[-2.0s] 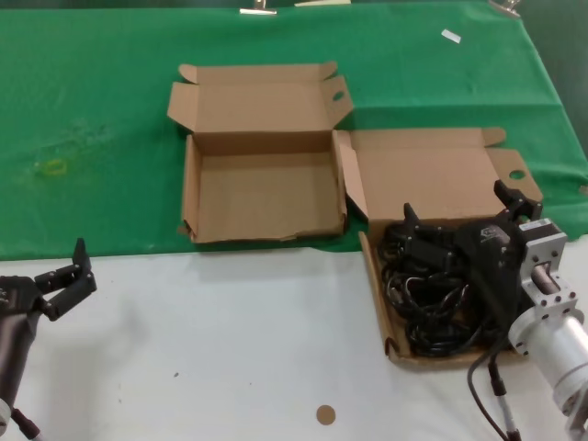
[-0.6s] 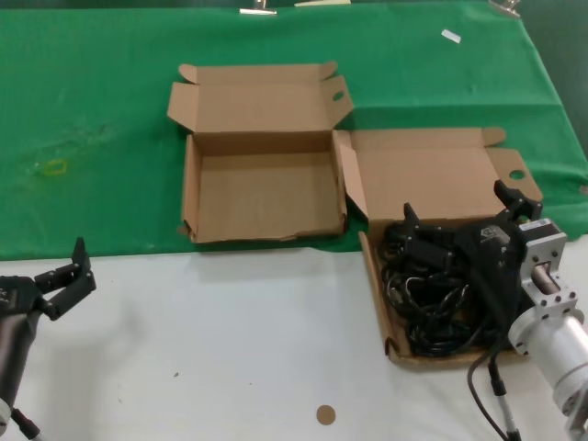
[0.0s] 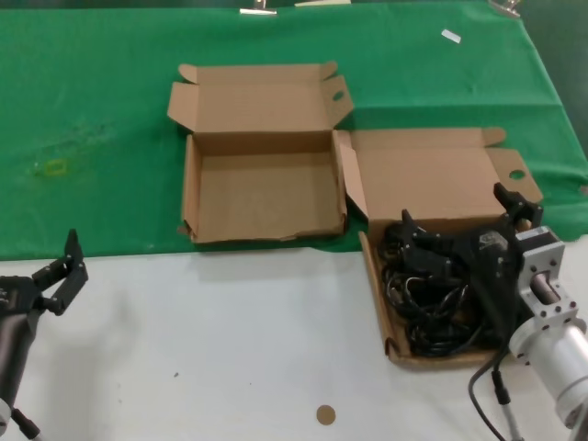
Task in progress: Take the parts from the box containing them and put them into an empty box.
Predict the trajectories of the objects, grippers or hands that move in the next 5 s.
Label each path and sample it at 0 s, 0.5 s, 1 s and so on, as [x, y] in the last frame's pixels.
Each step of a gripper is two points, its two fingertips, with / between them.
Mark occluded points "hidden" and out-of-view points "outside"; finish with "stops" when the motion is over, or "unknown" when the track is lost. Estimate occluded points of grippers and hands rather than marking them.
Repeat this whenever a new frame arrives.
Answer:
black bundled power cord: [447, 286] [447, 286] [447, 286] [447, 286] [447, 286] [447, 284] [449, 278] [450, 271] [439, 246] [375, 188] [288, 158]
robot's left gripper: outside/[75, 235] [9, 233]/[59, 230] [27, 229]/[44, 228] [32, 228]/[39, 228] stops
robot's right gripper: [410, 216]/[498, 190] [432, 236]/[517, 190] [438, 262]/[497, 186] [460, 296]/[481, 204] [469, 327]/[463, 235] [469, 324]/[459, 249] [467, 312]/[459, 261] [465, 290]/[462, 272] [449, 258]/[447, 244] [387, 199]/[385, 185] [300, 169]/[299, 155]

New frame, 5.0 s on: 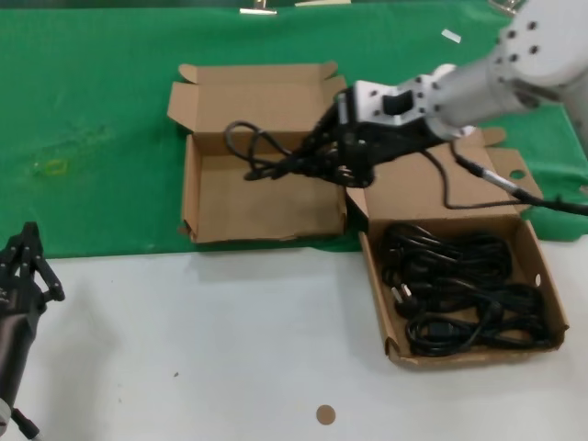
black bundled power cord: [288, 158] [258, 162] [261, 160] [255, 199] [254, 209] stops
robot's left gripper: [32, 228]/[39, 228] [32, 228]/[39, 228] [32, 228]/[39, 228] [32, 228]/[39, 228] [31, 228]/[40, 228] [23, 230]/[47, 228] outside/[67, 232] outside/[78, 236] outside/[82, 239] stops
robot's right gripper: [300, 169]/[299, 155] [256, 172]/[254, 159] [262, 168]/[260, 152] [266, 171]/[262, 140] [266, 179]/[261, 120] [248, 196]/[262, 121] [254, 202]/[293, 130] [290, 203]/[350, 146] [350, 205]/[426, 167] [410, 210]/[496, 187] [411, 210]/[498, 188]

